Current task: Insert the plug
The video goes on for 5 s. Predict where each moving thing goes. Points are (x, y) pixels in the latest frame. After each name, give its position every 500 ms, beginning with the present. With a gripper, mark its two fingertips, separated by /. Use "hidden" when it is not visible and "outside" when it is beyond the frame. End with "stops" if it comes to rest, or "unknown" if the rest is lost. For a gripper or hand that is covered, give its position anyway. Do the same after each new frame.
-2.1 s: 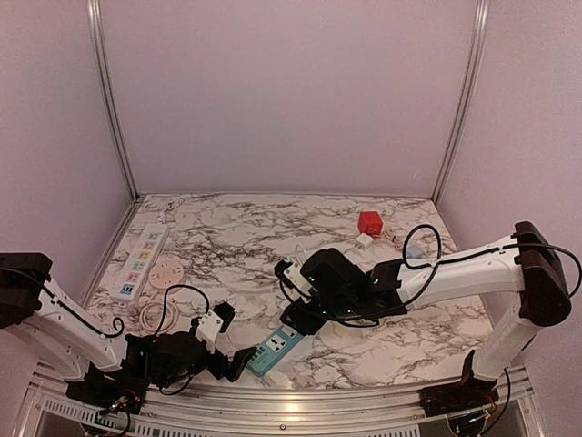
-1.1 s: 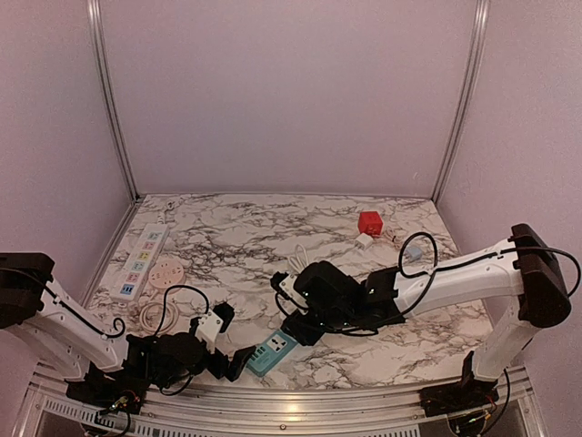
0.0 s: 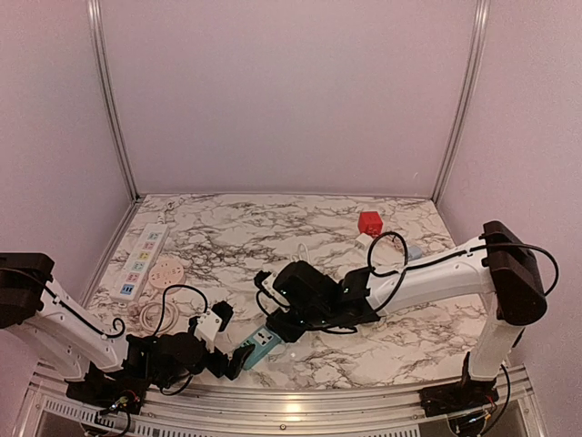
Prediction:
teal power strip: (266, 343) (266, 343) (275, 349) (275, 350) (276, 350) (276, 350) (276, 349) (276, 349) (277, 349) (278, 349) (282, 350)
robot's left gripper: (223, 323)/(253, 347) (223, 323)/(253, 347) (222, 323)/(253, 347) (222, 325)/(252, 349) (224, 326)/(254, 350) (229, 326)/(259, 350) (241, 326)/(271, 349) (248, 325)/(280, 348) (244, 325)/(275, 349) (247, 328)/(277, 352) (262, 337)/(289, 364)
robot's right gripper: (270, 326)/(285, 312) (272, 326)/(287, 312) (283, 330)/(298, 315) (278, 326)/(300, 304) (288, 306)/(312, 285) (289, 301)/(313, 282) (288, 307)/(310, 288) (283, 317)/(305, 298) (284, 314)/(305, 294) (286, 308)/(309, 289) (312, 278)/(340, 266)

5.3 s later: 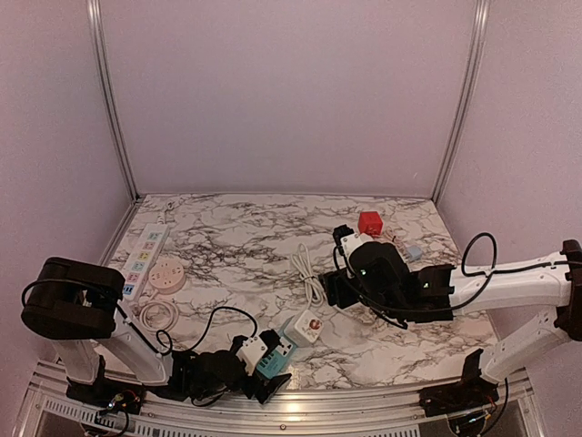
teal power strip: (284, 351) (278, 350) (278, 352) (286, 357) (290, 364) (290, 374) (292, 378) (292, 378) (290, 378) (287, 377) (285, 377)
white cube adapter: (304, 329) (294, 324) (294, 326) (307, 335) (315, 344) (318, 356) (321, 361) (321, 361) (319, 361) (316, 361) (313, 361)
bundled white cord: (309, 277) (309, 277) (311, 282) (317, 291) (324, 300) (328, 311) (331, 316) stops
robot's left gripper: (265, 346)/(289, 376) (260, 344)/(284, 372) (263, 349)/(276, 364) (275, 357)/(286, 374) (273, 361)/(283, 378) (277, 371)/(284, 390) (280, 374)/(287, 393) (280, 374)/(287, 393) (280, 374)/(287, 393) (280, 374)/(286, 393) (270, 373)/(276, 392)
robot's right gripper: (320, 277)/(348, 267) (320, 278)/(346, 268) (320, 278)/(347, 268) (352, 255)/(376, 250) (344, 264)/(368, 258) (344, 264)/(367, 258) (335, 267)/(360, 261) (356, 264)/(384, 265) (363, 282)/(390, 284) (371, 277)/(396, 283) (358, 271)/(381, 275)

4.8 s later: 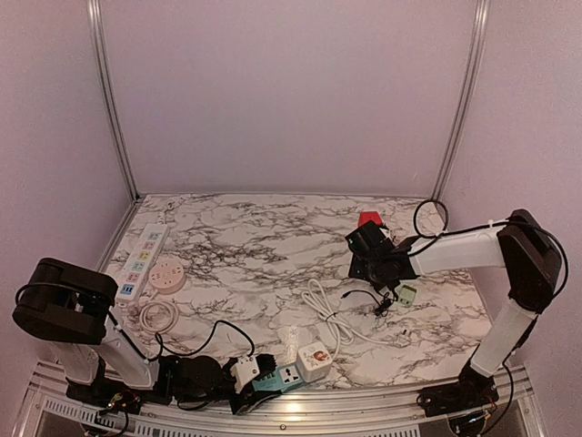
teal power strip: (286, 377) (284, 377) (283, 377) (283, 377) (283, 377) (283, 377) (285, 378) (289, 378) (296, 377) stops
white cube adapter: (314, 361) (312, 361) (311, 361) (310, 361) (310, 361) (311, 361) (313, 362) (317, 362) (324, 362) stops
black plug adapter: (382, 280) (381, 280) (379, 281) (369, 281) (344, 281) (323, 281) (324, 281) (323, 282) (321, 284) (315, 287) (307, 287)
robot's right gripper: (358, 265)/(383, 270) (361, 271)/(382, 275) (368, 275)/(389, 279) (372, 277)/(392, 281) (336, 272)/(350, 272) (325, 268)/(350, 265) (356, 265)/(382, 269) (348, 279)/(372, 281) (334, 281)/(358, 280) (326, 278)/(347, 277) (315, 274)/(334, 271)

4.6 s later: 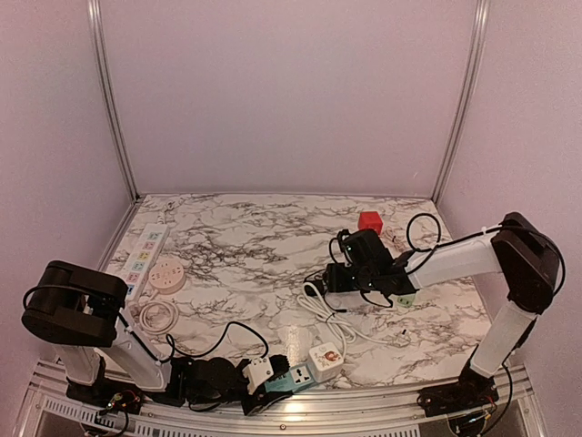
teal power strip: (297, 377) (297, 377) (297, 377) (297, 377) (297, 377) (295, 377) (278, 369) (306, 369) (352, 369) (399, 358) (411, 357)
white cube adapter: (326, 361) (326, 361) (326, 361) (326, 361) (326, 361) (323, 361) (305, 352) (334, 352) (381, 353) (425, 342) (437, 342)
bundled white cord: (329, 316) (329, 316) (329, 316) (329, 316) (329, 316) (329, 316) (331, 312) (344, 313) (363, 315) (401, 314) (416, 312)
black plug adapter: (314, 288) (306, 287) (305, 287) (305, 287) (305, 287) (305, 287) (305, 281) stops
robot's left gripper: (284, 374)/(290, 393) (283, 374)/(290, 393) (283, 374)/(290, 393) (284, 374)/(291, 393) (284, 374)/(291, 393) (284, 374)/(291, 393) (264, 367)/(273, 386) (285, 362)/(294, 381) (337, 364)/(345, 384) (390, 351)/(397, 368) (392, 351)/(400, 370)
robot's right gripper: (324, 277)/(345, 275) (315, 274)/(334, 271) (319, 275)/(338, 272) (316, 278)/(341, 275) (314, 274)/(344, 270) (315, 273)/(345, 270) (318, 271)/(347, 267) (323, 262)/(353, 260) (371, 221)/(401, 227) (385, 215)/(415, 224) (395, 213)/(425, 224)

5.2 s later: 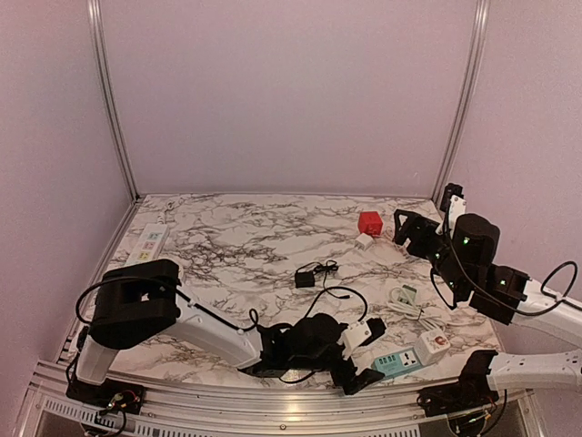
round pink socket: (166, 275) (166, 275) hidden (170, 274) (176, 273) (203, 273) (236, 275) (245, 288) (245, 306) (245, 312) (246, 314)
coiled pink cord: hidden hidden (158, 316) (160, 315) (163, 312) (181, 309) (204, 307) (208, 319) (205, 337) (205, 343) (206, 343)
robot's left gripper: (365, 341)/(381, 374) (225, 260)/(261, 270) (161, 262)/(195, 254) (149, 272)/(179, 258) (153, 275)/(181, 262) (182, 266)/(205, 257) (219, 265)/(230, 263) (249, 288)/(261, 290) (234, 296)/(260, 302) (224, 309)/(251, 319) (226, 312)/(252, 325)
robot's right gripper: (396, 212)/(427, 223) (389, 217)/(420, 226) (380, 221)/(411, 229) (379, 221)/(408, 228) (377, 221)/(407, 229) (374, 224)/(404, 231) (354, 242)/(385, 244) (320, 266)/(348, 261) (309, 279)/(336, 271) (302, 284)/(330, 274) (300, 282)/(328, 273)

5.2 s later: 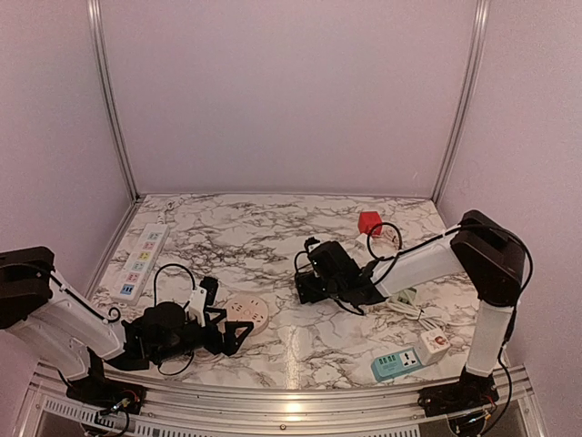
black plug adapter: (305, 280) (305, 281) (306, 273) (276, 284) (261, 313) (259, 312) (260, 308) (257, 311) (251, 321) (240, 315) (219, 275)
robot's left gripper: (226, 312)/(252, 325) (226, 312)/(252, 325) (233, 313)/(259, 327) (237, 311)/(255, 327) (232, 307)/(244, 323) (247, 321)/(256, 336) (248, 321)/(253, 337) (248, 325)/(251, 342) (251, 328)/(253, 344) (251, 331)/(252, 336) (235, 325)/(235, 331)
robot's right gripper: (297, 285)/(327, 276) (298, 284)/(320, 276) (303, 280)/(317, 274) (273, 299)/(287, 286) (257, 327)/(271, 311) (256, 329)/(270, 312) (256, 324)/(272, 308) (251, 333)/(265, 316) (243, 344)/(256, 327) (243, 346)/(256, 328) (252, 335)/(288, 297)

